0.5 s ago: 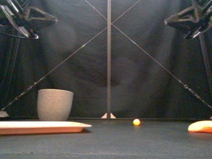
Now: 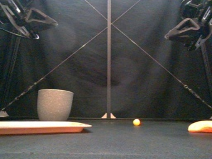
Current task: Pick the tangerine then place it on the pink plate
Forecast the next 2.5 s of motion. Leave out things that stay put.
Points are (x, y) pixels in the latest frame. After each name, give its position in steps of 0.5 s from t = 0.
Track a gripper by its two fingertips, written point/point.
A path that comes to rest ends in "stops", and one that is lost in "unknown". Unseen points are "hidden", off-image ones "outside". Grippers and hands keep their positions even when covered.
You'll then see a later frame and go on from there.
left gripper: (57, 24)/(57, 26) (57, 30)/(57, 31) (57, 32)/(57, 34) (56, 36)/(55, 37) (55, 39)/(54, 41) (54, 41)/(54, 42)
right gripper: (165, 36)/(166, 38) (168, 37)/(163, 57) (202, 67)/(197, 87) (204, 91)/(200, 101) (207, 115)/(202, 115) (209, 129)/(203, 123)

